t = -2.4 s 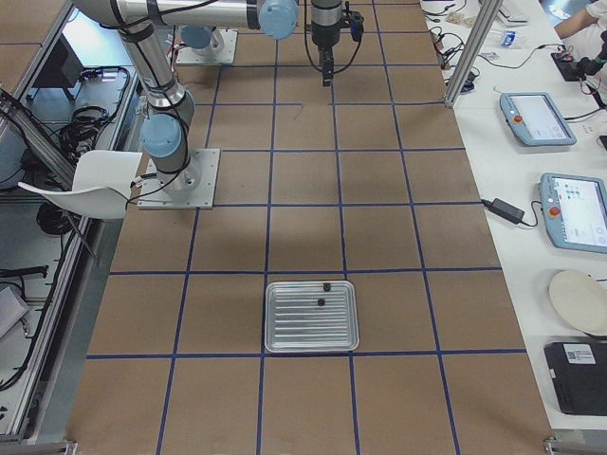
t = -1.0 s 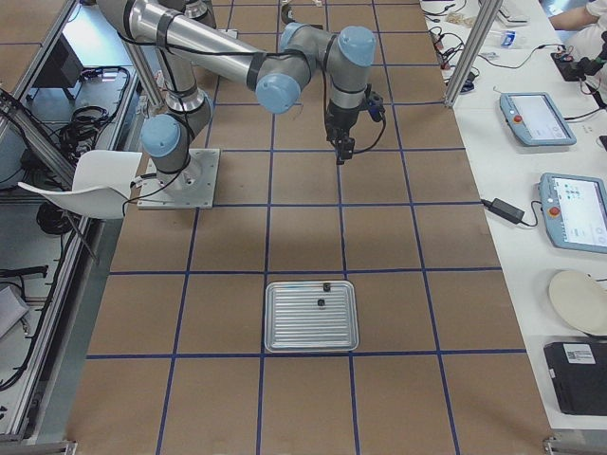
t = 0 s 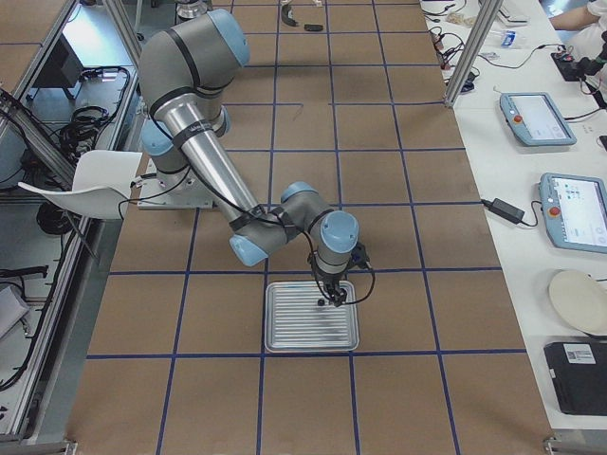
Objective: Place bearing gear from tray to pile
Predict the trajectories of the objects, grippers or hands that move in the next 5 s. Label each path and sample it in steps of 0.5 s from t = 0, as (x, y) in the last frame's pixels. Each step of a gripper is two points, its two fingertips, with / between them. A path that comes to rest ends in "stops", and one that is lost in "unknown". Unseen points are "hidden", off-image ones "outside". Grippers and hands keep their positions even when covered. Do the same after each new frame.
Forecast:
small black bearing gear: (321, 302) hidden hidden hidden hidden hidden (340, 190) (331, 151) (323, 112) (319, 89) (323, 91)
robot's right gripper: (316, 275)/(332, 301) (315, 288)/(330, 312) (315, 294)/(326, 312) (320, 303)/(326, 312) (319, 304)/(323, 310) (328, 250)/(330, 257) (346, 156)/(347, 161) (326, 93)/(326, 97) (312, 79)/(312, 83) (326, 77)/(326, 86) (344, 98)/(347, 116)

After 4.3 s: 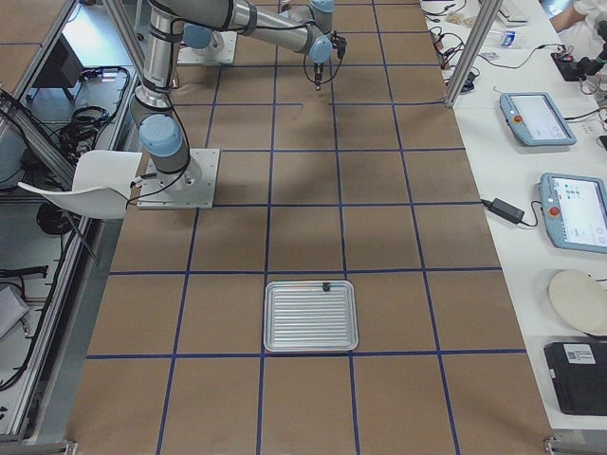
small black bearing gear: (318, 88) (322, 90) (323, 91) (323, 91) (323, 91) (323, 91) (323, 91) (323, 91) (327, 70) (331, 42) (334, 22)
robot's left gripper: outside outside/(319, 4) (321, 12)/(324, 25) (327, 45)/(329, 58) (328, 65)/(329, 79) (327, 77)/(327, 90) (325, 81)/(325, 92) (324, 85)/(324, 91) (327, 79)/(326, 83) (336, 42)/(335, 45) (332, 9)/(331, 12)
robot's right gripper: (317, 78)/(317, 83) (339, 83)/(341, 100) (345, 138)/(353, 160) (323, 205)/(340, 229) (316, 255)/(338, 276) (317, 283)/(344, 297) (316, 288)/(342, 298) (314, 286)/(336, 295) (320, 291)/(333, 296) (318, 289)/(334, 294) (317, 283)/(335, 290)

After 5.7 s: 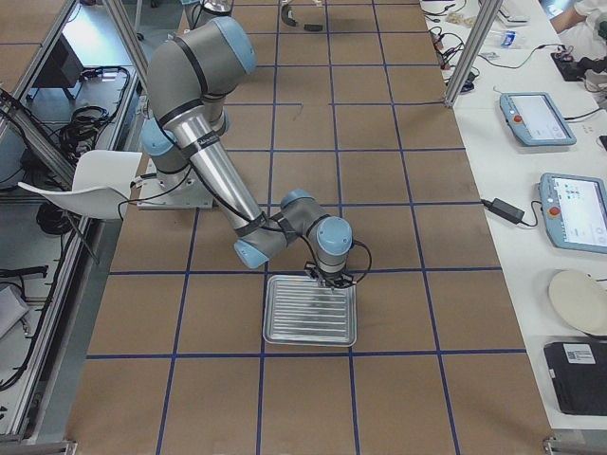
small black bearing gear: hidden (340, 266) (347, 223) (344, 165) (327, 123) (309, 80) (309, 81) stops
robot's left gripper: outside (314, 4)/(314, 6) (313, 8)/(312, 10) (311, 12)/(311, 14) (312, 9)/(311, 15) outside/(319, 6) outside/(328, 4) (333, 10)/(335, 21) (327, 38)/(330, 50) (319, 60)/(321, 73) (313, 69)/(316, 82)
robot's right gripper: (322, 284)/(332, 287) (327, 280)/(334, 283) (342, 222)/(349, 226) (350, 138)/(354, 142) (329, 87)/(331, 91) (309, 76)/(309, 80) (322, 75)/(323, 85) (345, 73)/(348, 90) (342, 59)/(344, 77) (337, 49)/(339, 67) (330, 53)/(334, 71)

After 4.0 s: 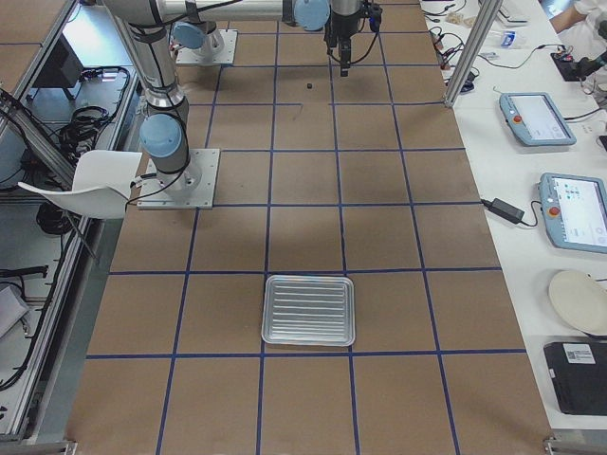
robot's left gripper: (327, 40)/(330, 52) (318, 61)/(321, 74) (313, 70)/(316, 82) (312, 74)/(314, 84) (311, 78)/(313, 86) (311, 82)/(312, 85) (318, 73)/(319, 76) (332, 29)/(333, 31) outside/(326, 1) outside (319, 4)/(318, 5)
robot's right gripper: (342, 57)/(344, 76) (336, 50)/(339, 67) (330, 53)/(334, 71) (330, 53)/(334, 70) (331, 52)/(335, 70) (330, 55)/(334, 73) stops

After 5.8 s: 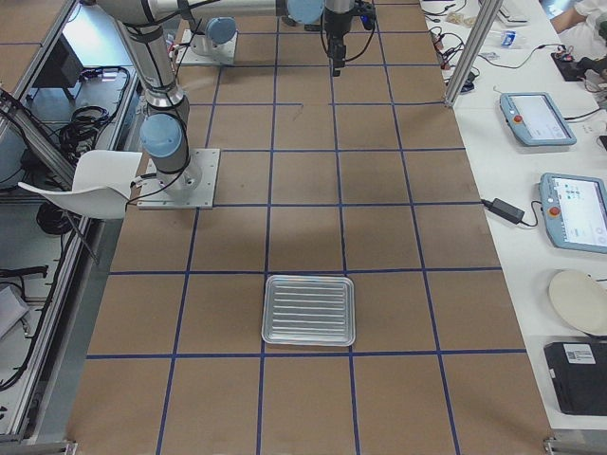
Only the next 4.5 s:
robot's left gripper: (315, 10)/(315, 11) (314, 10)/(314, 11) (314, 9)/(313, 11) outside/(317, 4) outside outside outside outside outside outside

